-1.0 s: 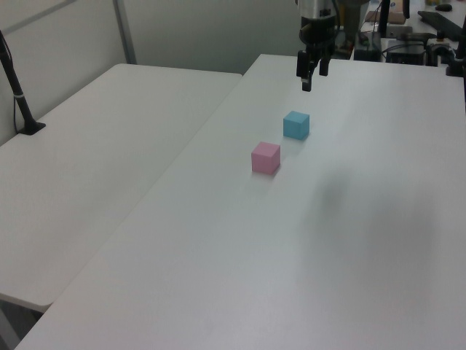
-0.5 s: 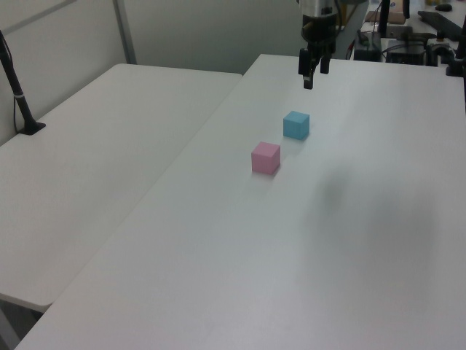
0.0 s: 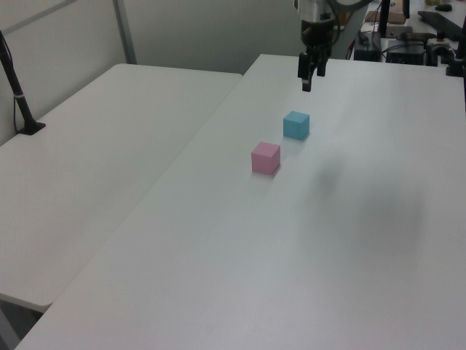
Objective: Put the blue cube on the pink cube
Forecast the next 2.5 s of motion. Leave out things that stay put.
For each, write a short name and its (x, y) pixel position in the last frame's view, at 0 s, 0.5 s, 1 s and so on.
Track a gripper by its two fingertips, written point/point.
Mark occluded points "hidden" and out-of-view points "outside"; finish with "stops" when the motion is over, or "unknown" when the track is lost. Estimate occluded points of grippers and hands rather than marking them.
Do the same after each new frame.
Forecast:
blue cube: (296, 125) (296, 125) (296, 125) (292, 120) (274, 124) (266, 135)
gripper: (320, 77)/(306, 91) (306, 102)/(293, 116) (303, 115)/(291, 129) (297, 121)/(290, 130) (278, 114)/(270, 124) (270, 132)/(260, 143)

